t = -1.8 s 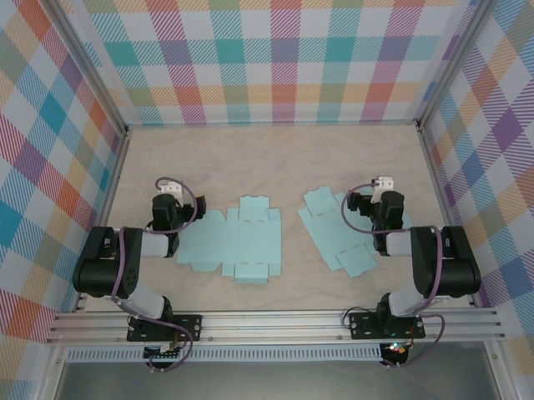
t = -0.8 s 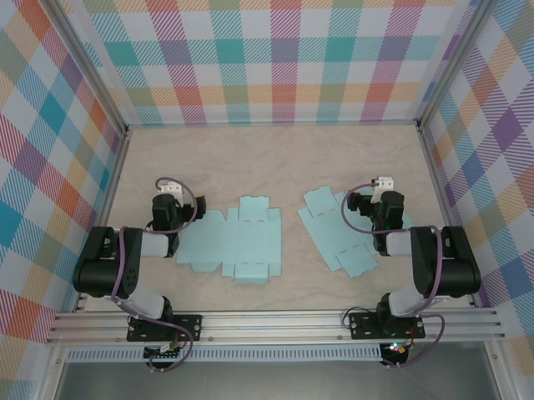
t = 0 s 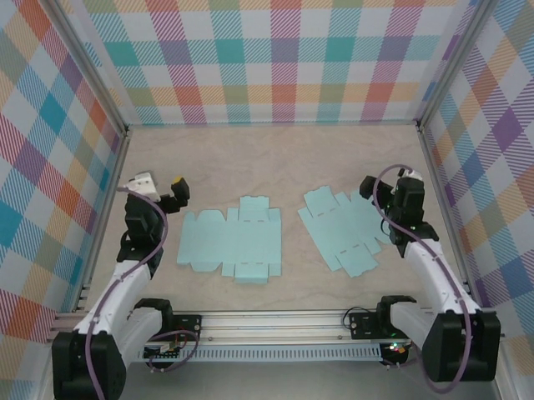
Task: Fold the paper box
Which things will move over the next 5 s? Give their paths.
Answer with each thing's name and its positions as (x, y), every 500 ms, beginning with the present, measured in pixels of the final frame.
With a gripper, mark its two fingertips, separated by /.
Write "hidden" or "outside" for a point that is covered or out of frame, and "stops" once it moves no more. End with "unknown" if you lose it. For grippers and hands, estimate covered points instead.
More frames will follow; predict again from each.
light blue paper box: (233, 240) (233, 240) (233, 240) (233, 240) (233, 240) (233, 240) (233, 239) (234, 236) (238, 233) (243, 230) (247, 226)
robot's left gripper: (148, 185)/(178, 178) (149, 196)/(175, 185) (155, 201)/(179, 189) (167, 205)/(190, 193) (194, 214)/(211, 207) (206, 229)/(217, 224) (212, 226)/(221, 221) (217, 215)/(227, 212) (229, 169)/(245, 183) (241, 170)/(247, 187) (247, 180)/(248, 185)
robot's right gripper: (369, 181)/(395, 194) (320, 227)/(342, 241) (282, 243)/(299, 252) (270, 230)/(288, 236) (270, 213)/(290, 215) (266, 215)/(283, 216) (265, 216)/(275, 215) (269, 209)/(269, 209) (271, 193)/(272, 192) (272, 192)/(273, 191) (268, 183)/(269, 183)

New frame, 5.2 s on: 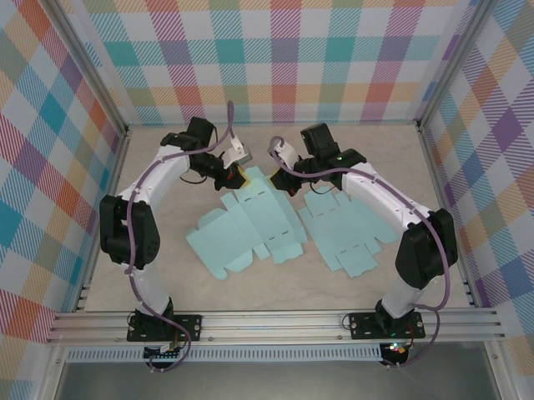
light blue paper box: (248, 224) (253, 223) (256, 219) (259, 210) (259, 201) (261, 192) (267, 189) (264, 190) (260, 192) (258, 194) (255, 196)
robot's left gripper: (248, 182)/(248, 182) (240, 184)/(240, 185) (232, 184)/(232, 185) (232, 181)/(232, 182) (231, 181)/(231, 181) (215, 165)/(232, 183) (218, 134)/(234, 157) (240, 131)/(245, 153) (247, 140)/(248, 160) (250, 133)/(250, 154) (251, 140)/(250, 155)
robot's right gripper: (270, 181)/(270, 181) (291, 182)/(305, 173) (299, 207)/(316, 201) (300, 210)/(316, 205) (297, 206)/(299, 206) (300, 193)/(300, 193) (300, 201)/(300, 201) (292, 202)/(293, 201) (288, 201)/(289, 201) stops

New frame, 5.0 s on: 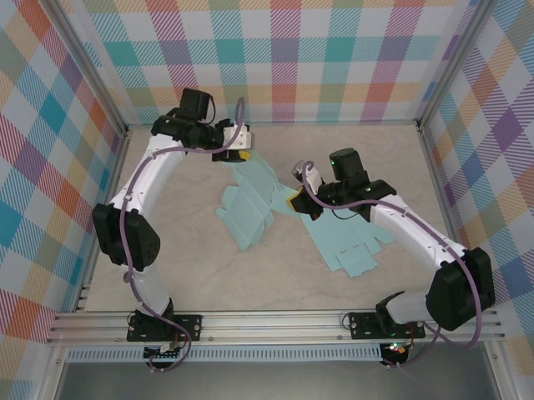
light blue paper box: (255, 196) (259, 200) (263, 203) (264, 210) (264, 220) (265, 222) (264, 222) (262, 226) (265, 226) (267, 224) (268, 222)
robot's left gripper: (251, 140)/(250, 154) (247, 152)/(247, 152) (236, 176)/(236, 177) (231, 187)/(231, 187) (236, 194)/(236, 194) (238, 192)/(238, 192) (239, 192)/(239, 192) (235, 197)/(236, 197) (243, 195)/(243, 195) stops
robot's right gripper: (287, 202)/(287, 202) (288, 200)/(289, 200) (292, 193)/(296, 190) (297, 187)/(309, 185) (303, 182)/(314, 185) (285, 175)/(294, 179) (277, 180)/(286, 184) (281, 188)/(289, 192) (317, 178)/(326, 182) (324, 206)/(330, 209) (302, 224)/(310, 228)

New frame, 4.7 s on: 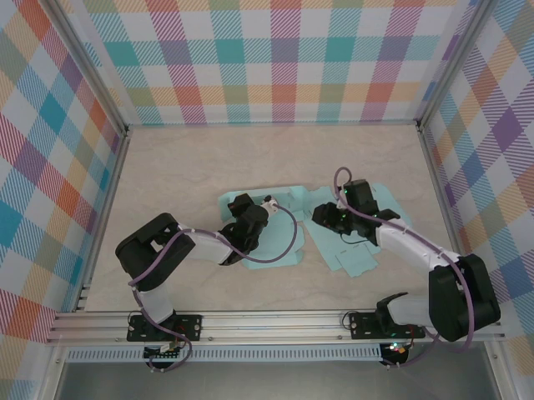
light blue paper box: (267, 223) (268, 221) (270, 218) (271, 217) (273, 217) (274, 216) (276, 214) (277, 214) (276, 219) (274, 225) (275, 226)
robot's left gripper: (244, 195)/(244, 195) (243, 190)/(243, 190) (243, 192)/(243, 192) (243, 193)/(243, 193) (243, 194)/(243, 194) (244, 194)/(244, 194) (244, 194)/(244, 194) (245, 193)/(245, 193) (250, 194)/(250, 194) (254, 194)/(254, 194) (256, 194)/(256, 194)
robot's right gripper: (314, 216)/(321, 220) (299, 219)/(307, 222) (295, 206)/(306, 209) (295, 200)/(304, 202) (296, 199)/(305, 202) (297, 198)/(306, 200) (298, 194)/(305, 196) (294, 198)/(300, 202) (323, 191)/(333, 197) (328, 186)/(336, 189) (319, 192)/(325, 195)

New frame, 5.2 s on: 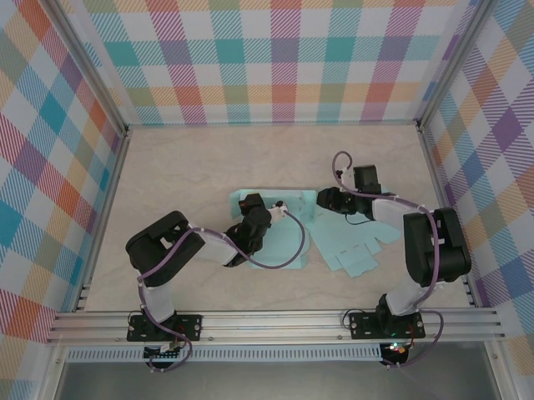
light blue paper box: (275, 226) (274, 226) (274, 226) (275, 224) (275, 218) (274, 214) (272, 210) (273, 209) (274, 208) (280, 208) (286, 208)
robot's left gripper: (256, 194)/(256, 194) (256, 194)/(256, 194) (256, 194)/(256, 194) (260, 193)/(260, 193) (260, 186)/(260, 186) (258, 182)/(258, 182) (259, 179)/(259, 179) (260, 180)/(260, 180) (262, 181)/(262, 181) (264, 183)/(264, 183) (260, 176)/(265, 182)
robot's right gripper: (316, 200)/(322, 202) (310, 207)/(317, 209) (307, 209)/(316, 210) (304, 207)/(314, 207) (302, 203)/(311, 202) (299, 205)/(307, 203) (299, 205)/(307, 202) (300, 202)/(310, 200) (300, 197)/(309, 195) (303, 193)/(309, 192) (304, 189)/(305, 189)

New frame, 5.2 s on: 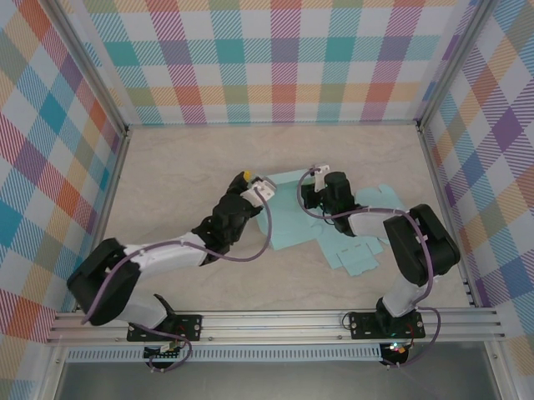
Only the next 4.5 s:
light blue paper box: (289, 208) (289, 213) (287, 217) (286, 220) (288, 219) (290, 219) (292, 219) stops
robot's left gripper: (250, 173)/(261, 182) (211, 169)/(245, 178) (225, 186)/(253, 197) (239, 193)/(255, 198) (251, 195)/(251, 195) (246, 194)/(250, 196) (224, 185)/(251, 184) (234, 186)/(262, 183) (235, 188)/(263, 186) (247, 195)/(274, 196)
robot's right gripper: (304, 186)/(305, 186) (307, 192)/(308, 192) (308, 199)/(309, 198) (305, 201)/(306, 201) (311, 199)/(312, 200) (310, 198)/(311, 198) (320, 205)/(321, 205) stops

